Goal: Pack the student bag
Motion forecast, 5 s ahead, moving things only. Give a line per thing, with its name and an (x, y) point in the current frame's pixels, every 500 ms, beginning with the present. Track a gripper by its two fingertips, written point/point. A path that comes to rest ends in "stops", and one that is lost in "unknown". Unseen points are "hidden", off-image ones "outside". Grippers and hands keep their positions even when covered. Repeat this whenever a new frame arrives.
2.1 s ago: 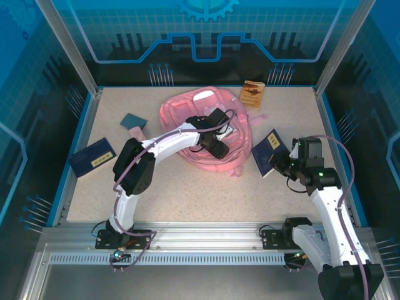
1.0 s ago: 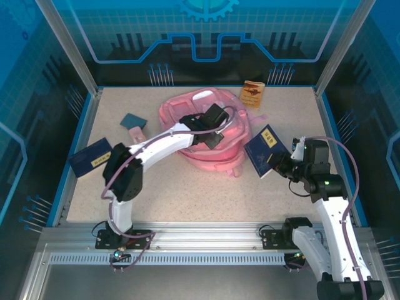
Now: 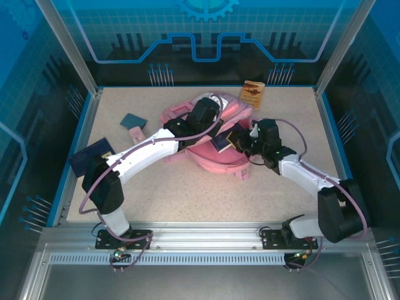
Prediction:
pink backpack: (209, 131) (208, 131) (208, 130) (205, 132) (197, 135) (193, 138) stops
orange paperback book: (252, 94) (252, 94) (252, 94) (252, 94) (252, 94) (252, 94) (252, 94) (252, 94) (252, 95) (258, 111) (267, 139)
robot's left gripper: (213, 116)/(214, 116) (213, 114)/(214, 115) (211, 113)/(212, 113) (208, 116)/(208, 116) (198, 130)/(199, 130) (180, 142)/(199, 146) (175, 146)/(197, 149) (169, 148)/(190, 148) (168, 148)/(189, 148) (169, 149)/(190, 149) (172, 150)/(193, 150)
robot's right gripper: (228, 137)/(228, 139) (215, 127)/(216, 128) (210, 122)/(210, 125) (217, 123)/(221, 132) (242, 147)/(250, 153) (254, 128)/(269, 136) (253, 110)/(262, 118) (252, 102)/(259, 109) (255, 106)/(258, 109) (261, 123)/(264, 126) (271, 162)/(275, 165)

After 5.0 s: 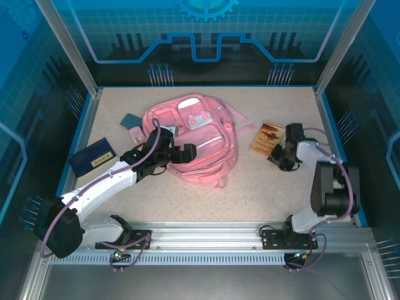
orange paperback book: (267, 139) (267, 139) (267, 139) (266, 142) (263, 150) (258, 162) (252, 175) (251, 176) (250, 176) (250, 168) (243, 152)
robot's left gripper: (172, 150)/(193, 150) (183, 157)/(202, 157) (195, 157)/(214, 157) (210, 154)/(229, 153) (228, 153)/(245, 153) (234, 159)/(245, 159) (239, 170)/(248, 171) (238, 174)/(245, 175) (239, 174)/(244, 175) (236, 171)/(247, 173) (216, 147)/(233, 144)
robot's right gripper: (271, 161)/(275, 164) (271, 181)/(280, 187) (269, 145)/(282, 154) (271, 141)/(280, 146) (260, 160)/(268, 164) (259, 178)/(268, 182) (260, 175)/(268, 180) (258, 177)/(265, 181) (259, 174)/(262, 176) (263, 171)/(263, 171) (254, 153)/(254, 153)

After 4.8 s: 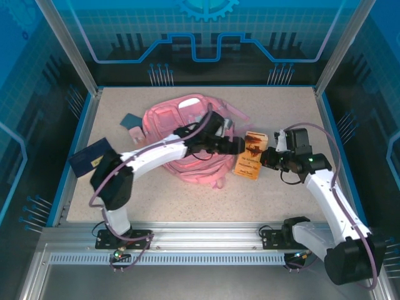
orange paperback book: (251, 156) (232, 146) (222, 139) (213, 133) (204, 121) (197, 110) (198, 111) (200, 115) (225, 126) (249, 137) (251, 139)
robot's left gripper: (225, 149)/(243, 149) (216, 150)/(228, 145) (222, 143)/(225, 140) (210, 136)/(212, 135) (193, 115)/(194, 113) (191, 112)/(192, 110) (191, 112)/(192, 110) (186, 121)/(191, 112) (172, 143)/(190, 139) (188, 152)/(207, 162) (194, 154)/(203, 162)
robot's right gripper: (261, 158)/(261, 158) (245, 148)/(245, 148) (241, 146)/(241, 146) (230, 144)/(240, 148) (221, 132)/(226, 145) (207, 122)/(207, 135) (204, 120)/(204, 126) (206, 125)/(206, 127) (230, 133)/(231, 134) (253, 147)/(256, 148) (258, 149)/(261, 150)

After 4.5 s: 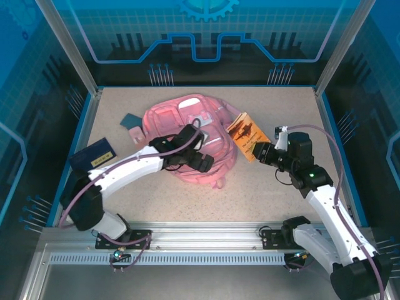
orange paperback book: (249, 137) (251, 139) (252, 141) (247, 145) (235, 150) (224, 154) hidden hidden hidden hidden hidden
robot's left gripper: (188, 152)/(208, 162) (194, 154)/(203, 162) (196, 153)/(201, 158) (196, 147)/(197, 148) (200, 126)/(201, 127) (204, 125)/(205, 125) stops
robot's right gripper: (253, 147)/(256, 148) (258, 149)/(261, 150) (256, 152)/(259, 153) (259, 156)/(262, 157) (253, 161)/(256, 162) (228, 158)/(230, 160) (219, 147)/(221, 149) (208, 135)/(210, 138) (208, 140)/(212, 144) (205, 140)/(207, 142) (217, 149)/(222, 154)

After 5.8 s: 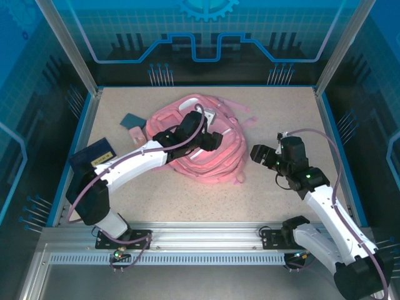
navy book with yellow label: (93, 157) (93, 157) (93, 157) (93, 157) (93, 157) (94, 156) (105, 160) (119, 166) (143, 176) stops
robot's left gripper: (203, 130)/(218, 136) (170, 136)/(192, 137) (117, 155)/(135, 142) (95, 166)/(105, 147) (88, 166)/(98, 149) (92, 165)/(102, 148) (110, 164)/(118, 146) (128, 171)/(137, 153) (154, 178)/(167, 163) (144, 167)/(161, 153) (124, 185)/(140, 169)
robot's right gripper: (255, 150)/(271, 156) (247, 150)/(265, 155) (235, 149)/(254, 152) (231, 144)/(250, 147) (229, 146)/(247, 149) (228, 145)/(246, 148) (228, 144)/(246, 147) (229, 143)/(247, 146) (229, 143)/(247, 146) (201, 156)/(218, 154) (161, 176)/(174, 172)

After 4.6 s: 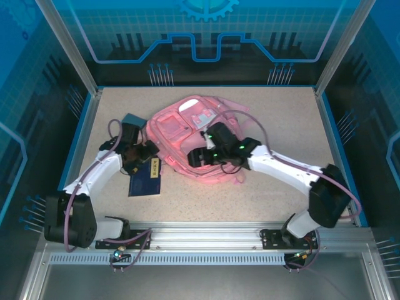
navy book with yellow label: (145, 176) (145, 176) (145, 176) (147, 176) (151, 175) (152, 174) (155, 172) (156, 169) (149, 164) (159, 143) (167, 119)
robot's left gripper: (137, 167)/(154, 153) (124, 187)/(140, 171) (125, 189)/(139, 176) (134, 188)/(146, 175) (137, 189)/(150, 175) (139, 188)/(151, 174) (147, 177)/(154, 167) (150, 175)/(155, 167) (145, 170)/(146, 169) (149, 153)/(150, 152) (165, 128)/(166, 126)
robot's right gripper: (191, 160)/(208, 157) (159, 177)/(172, 173) (159, 182)/(167, 179) (160, 183)/(167, 180) (163, 182)/(170, 180) (164, 181)/(170, 180) (165, 181)/(172, 179) (165, 180)/(172, 179) (163, 177)/(176, 173) (179, 154)/(196, 151) (194, 138)/(207, 148)

